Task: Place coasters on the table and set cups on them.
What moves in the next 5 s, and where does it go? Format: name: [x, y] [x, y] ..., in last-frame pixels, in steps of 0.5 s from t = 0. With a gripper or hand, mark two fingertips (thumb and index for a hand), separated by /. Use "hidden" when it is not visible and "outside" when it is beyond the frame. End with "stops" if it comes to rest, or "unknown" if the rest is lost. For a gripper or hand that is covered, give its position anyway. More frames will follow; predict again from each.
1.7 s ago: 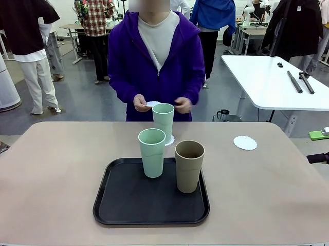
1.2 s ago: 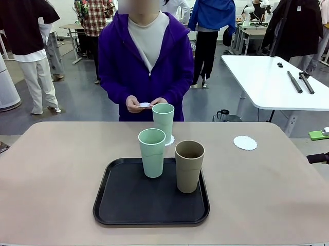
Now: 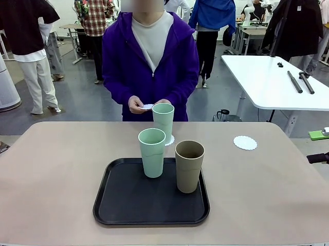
white scalloped coaster: [147, 107] [151, 106] [154, 106] stops
hand on the left: [142, 106]/[147, 110] [147, 106]/[150, 109] [150, 105]/[152, 109] [151, 105]/[153, 108] stops
hand on the right: [154, 105]/[152, 109] [157, 104]/[156, 109] [160, 104]/[159, 108] stops
robot's right gripper: [309, 159]/[312, 137] [308, 158]/[311, 136] [288, 131]/[283, 125] [265, 124]/[264, 140] [246, 129]/[246, 148] [241, 128]/[244, 146] [236, 126]/[250, 141] [224, 141]/[234, 155] [217, 156]/[226, 172] [218, 155]/[227, 171] [210, 156]/[217, 172]

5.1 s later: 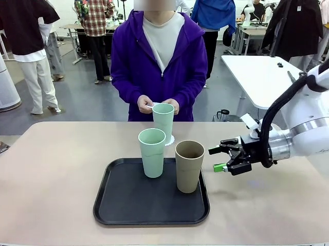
brown cup: [189, 166] [188, 166] [188, 166] [188, 166] [188, 166] [186, 165] [186, 168] [189, 160] [200, 137] [243, 89] [252, 79]
robot's right gripper: [207, 156]/[215, 172] [195, 158]/[203, 175] [190, 163]/[198, 180] [189, 165]/[199, 181] [185, 169]/[196, 186] [178, 169]/[189, 185] [175, 175]/[188, 190] [173, 178]/[186, 192] [186, 150]/[193, 162] [229, 101]/[236, 107] [239, 88]/[248, 93]

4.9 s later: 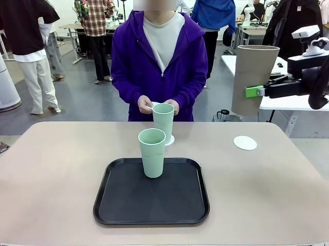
brown cup: [252, 79] [252, 79] [266, 71] [272, 66] [271, 66] [268, 74] [260, 94] [251, 109] [251, 113] [253, 116] [252, 119]
robot's right gripper: [240, 88]/[248, 92] [238, 88]/[247, 93] [255, 81]/[256, 84] [256, 74]/[255, 76] [256, 75]/[256, 76] [256, 76]/[255, 78] [245, 99]/[246, 105] [237, 114]/[238, 119] [236, 118]/[238, 123] [239, 121]/[240, 126] [238, 124]/[239, 129]

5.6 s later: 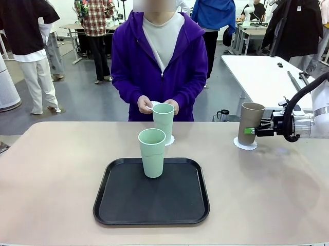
robot's right gripper: [236, 127]/[237, 132] [237, 128]/[238, 135] [237, 131]/[238, 138] [238, 131]/[239, 139] [244, 132]/[244, 140] [251, 136]/[250, 143] [276, 129]/[272, 134] [299, 110]/[285, 112] [294, 97]/[279, 99] stops

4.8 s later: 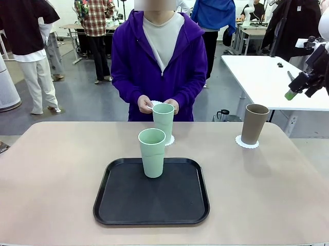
white scalloped coaster: [156, 105] [156, 105] [156, 105] [156, 105] [156, 105] [156, 105] [156, 105] [155, 104] [146, 102] [111, 103] [90, 119]
hand on the left: [153, 106]/[154, 110] [153, 106]/[154, 110] [153, 106]/[154, 109] [153, 106]/[154, 109] [153, 106]/[154, 110] [153, 106]/[154, 110] [153, 106]/[154, 110] [151, 105]/[153, 109] [138, 101]/[141, 105] [107, 100]/[111, 104] [113, 107]/[114, 110]
hand on the right: [162, 103]/[161, 108] [162, 103]/[161, 108] [162, 103]/[161, 108] [162, 103]/[162, 108] [162, 103]/[162, 108] [162, 103]/[162, 108] [162, 103]/[162, 108] [162, 103]/[161, 108] [159, 99]/[157, 104] [154, 92]/[147, 99] [161, 101]/[157, 107]
robot's right gripper: [296, 97]/[280, 99] [296, 97]/[280, 99] [318, 117]/[300, 119] outside/[312, 132] outside outside outside outside stops

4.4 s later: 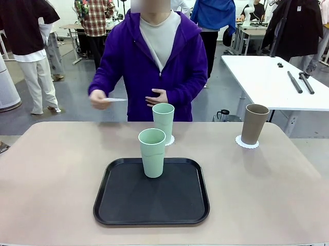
white scalloped coaster: [115, 100] [95, 116] [74, 132] [53, 149] stops
hand on the left: [106, 99]/[111, 103] [112, 106]/[113, 109] [117, 112]/[116, 115] [123, 119]/[119, 120] outside outside outside outside outside outside outside
hand on the right: [152, 90]/[145, 97] [159, 99]/[155, 106] [166, 109]/[164, 114] [173, 118]/[173, 122] outside outside outside outside outside outside outside
robot's left gripper: outside outside outside outside outside [25, 118]/[27, 124] [56, 133]/[57, 127] [82, 151]/[82, 138] [82, 151]/[82, 138] [90, 129]/[97, 120] [100, 130]/[108, 120]

